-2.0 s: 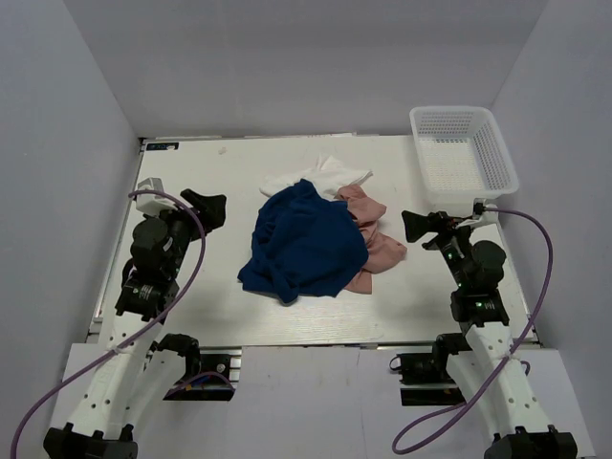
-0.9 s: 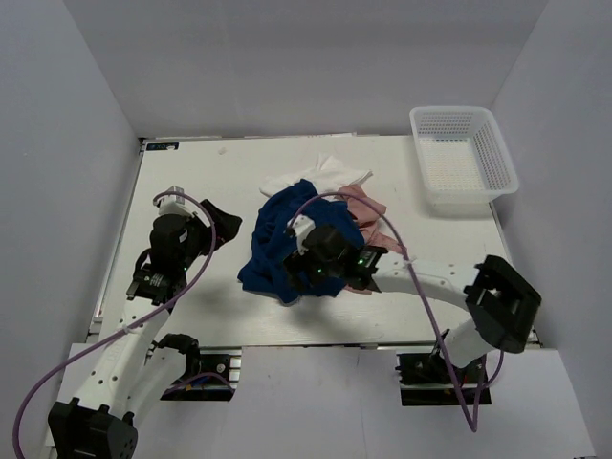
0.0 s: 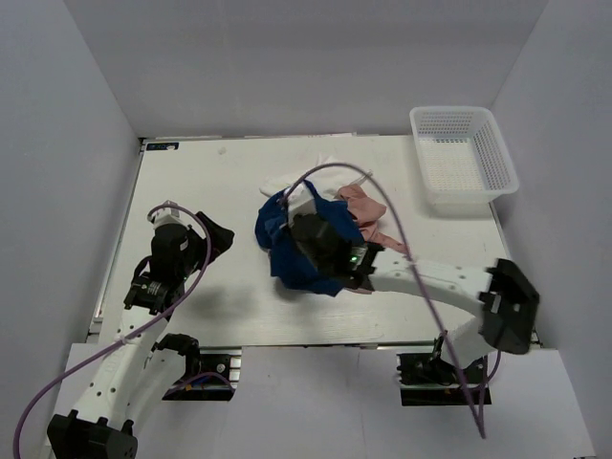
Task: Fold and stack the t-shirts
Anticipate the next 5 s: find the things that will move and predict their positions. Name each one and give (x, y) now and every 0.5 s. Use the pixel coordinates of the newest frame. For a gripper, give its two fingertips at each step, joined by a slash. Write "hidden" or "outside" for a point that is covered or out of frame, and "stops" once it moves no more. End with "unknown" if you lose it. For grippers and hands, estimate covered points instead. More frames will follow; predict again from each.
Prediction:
navy blue t-shirt: (309, 239) (339, 188) (425, 148) (481, 125) (468, 144) (448, 165) stops
robot's left gripper: (208, 249)/(231, 232) (213, 249)/(236, 232) (218, 248)/(242, 231) (219, 246)/(243, 230) (221, 244)/(245, 229) (219, 248)/(242, 232) (217, 255)/(241, 240) (221, 261)/(244, 246) (216, 263)/(240, 247) (216, 260)/(240, 245) (212, 259)/(237, 243)
robot's right gripper: (294, 225)/(294, 225) (390, 91)/(390, 91) outside outside (523, 34)/(523, 34) (447, 138)/(475, 145) (409, 171)/(438, 174) (393, 213)/(421, 221) (413, 199)/(414, 200) (434, 159)/(434, 159) (453, 142)/(478, 152)

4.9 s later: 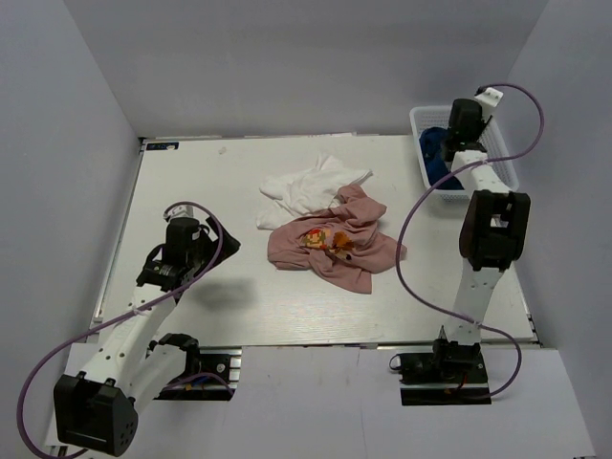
pink printed t-shirt: (338, 241) (338, 241) (338, 241) (338, 239) (351, 176) (446, 96) (453, 133) (452, 142) (451, 147) stops
white t-shirt with robot arm print: (312, 204) (312, 204) (312, 204) (312, 204) (312, 204) (312, 204) (312, 204) (312, 204) (312, 204) (312, 203) (318, 178)
robot's left gripper: (213, 259)/(238, 243) (213, 258)/(238, 242) (216, 257)/(241, 241) (212, 266)/(238, 250) (211, 265)/(236, 248) (210, 268)/(235, 250) (210, 260)/(235, 243) (221, 223)/(247, 209) (243, 222)/(267, 212) (271, 222)/(271, 222) (260, 177)/(260, 177)
robot's right gripper: (461, 129)/(472, 134) (414, 131)/(444, 137) (334, 236)/(360, 230) (346, 246)/(346, 246) (377, 131)/(379, 131) (474, 40)/(477, 41) (474, 125)/(476, 126) (428, 124)/(459, 129) (347, 181)/(372, 179) (340, 193)/(355, 194) (357, 173)/(357, 173)

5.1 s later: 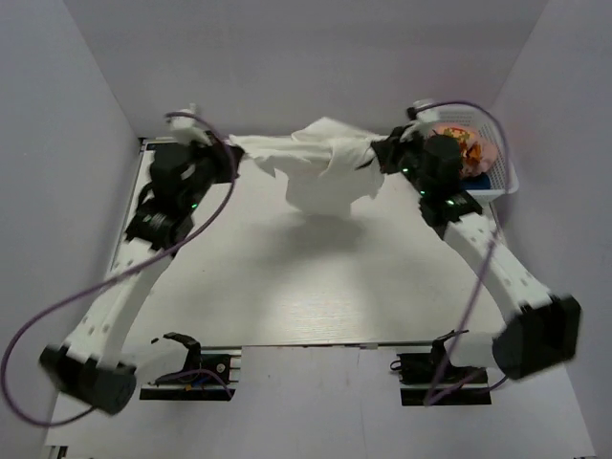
white t-shirt with robot arm print: (321, 165) (308, 209) (312, 222) (314, 224) (314, 224) (328, 236) (315, 218) (395, 257) (433, 257) (388, 242) (375, 237)
robot's left gripper: (239, 148)/(239, 148) (219, 156)/(219, 156) (206, 230)/(234, 216) (212, 263)/(239, 249) (234, 237)/(251, 230) (245, 218)/(245, 218) (198, 160)/(198, 160) (84, 159)/(84, 159) (220, 145)/(220, 145) (219, 201)/(247, 188) (279, 238)/(305, 236)
robot's right gripper: (375, 143)/(375, 143) (388, 158)/(388, 158) (369, 216)/(395, 219) (358, 207)/(385, 205) (310, 203)/(336, 198) (347, 209)/(347, 209) (393, 174)/(393, 174) (481, 170)/(482, 169) (344, 188)/(345, 188) (328, 226)/(355, 221) (414, 249)/(441, 264)

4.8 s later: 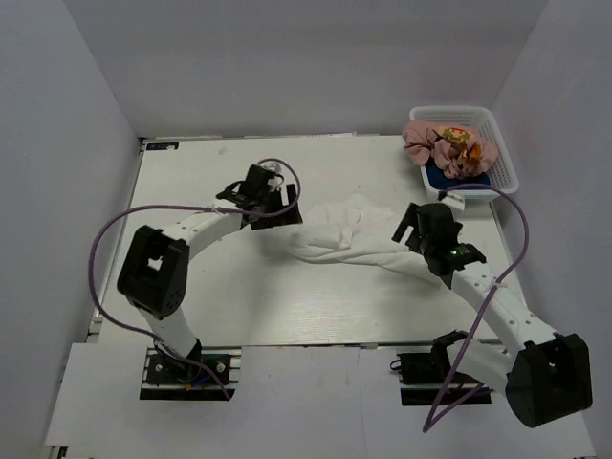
white t-shirt with robot arm print: (375, 237) (375, 237) (360, 225) (331, 220) (313, 219) (316, 234) (318, 240) stops
robot's left gripper: (273, 224)/(300, 220) (291, 241)/(303, 240) (294, 215)/(294, 215) (207, 155)/(207, 155) (202, 175)/(202, 175) (258, 200)/(277, 195) (224, 239)/(254, 228) (208, 293)/(232, 279) (224, 279)/(237, 276) (242, 275)/(242, 275) (258, 266)/(258, 266)
robot's right gripper: (399, 231)/(427, 242) (415, 266)/(440, 282) (425, 231)/(425, 231) (478, 165)/(478, 165) (464, 181)/(464, 181) (391, 208)/(411, 218) (386, 218)/(412, 225) (373, 269)/(401, 272) (366, 280)/(394, 282) (368, 288)/(396, 289) (375, 293)/(392, 294)

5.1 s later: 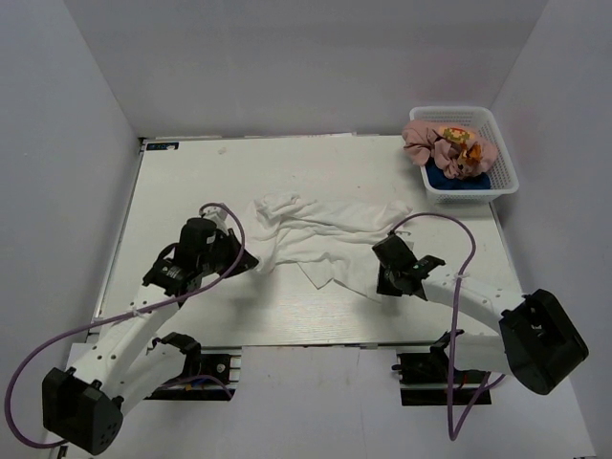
white t-shirt with robot arm print: (323, 240) (321, 234) (316, 217) (315, 273) (310, 282) (307, 275) (304, 269) stops
robot's left gripper: (258, 261)/(258, 261) (221, 191)/(221, 191) (107, 164)/(107, 164) (24, 201)/(24, 201) (178, 150)/(178, 150) (194, 195)/(215, 176) (204, 213)/(229, 196) (207, 254)/(231, 238) (196, 271)/(217, 251) (212, 239)/(235, 221) (216, 241)/(240, 224)
robot's right gripper: (382, 288)/(382, 288) (416, 191)/(416, 191) (522, 127)/(522, 127) (588, 136)/(588, 136) (406, 102)/(406, 102) (359, 153)/(386, 154) (353, 186)/(380, 186) (351, 224)/(376, 227) (354, 221)/(378, 226) (331, 193)/(354, 194) (344, 195)/(352, 191)

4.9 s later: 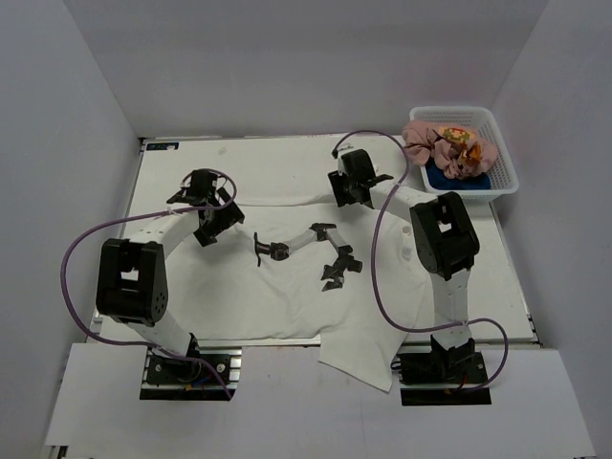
white t-shirt with robot arm print: (302, 270) (302, 265) (300, 255) (298, 251) (300, 243) (300, 225) (295, 217) stops
robot's left gripper: (216, 239)/(240, 222) (216, 250)/(240, 234) (215, 250)/(239, 234) (209, 218)/(233, 202) (212, 207)/(235, 195) (212, 173)/(235, 163) (207, 176)/(232, 166) (183, 281)/(204, 258) (177, 292)/(193, 269) (189, 268)/(189, 268) (190, 269)/(190, 269)
robot's right gripper: (340, 198)/(355, 193) (345, 170)/(345, 170) (328, 162)/(352, 152) (353, 179)/(380, 178) (360, 197)/(385, 198) (358, 178)/(381, 183) (351, 179)/(377, 177) (318, 249)/(342, 234) (325, 283)/(348, 266) (336, 309)/(357, 293) (341, 308)/(341, 308)

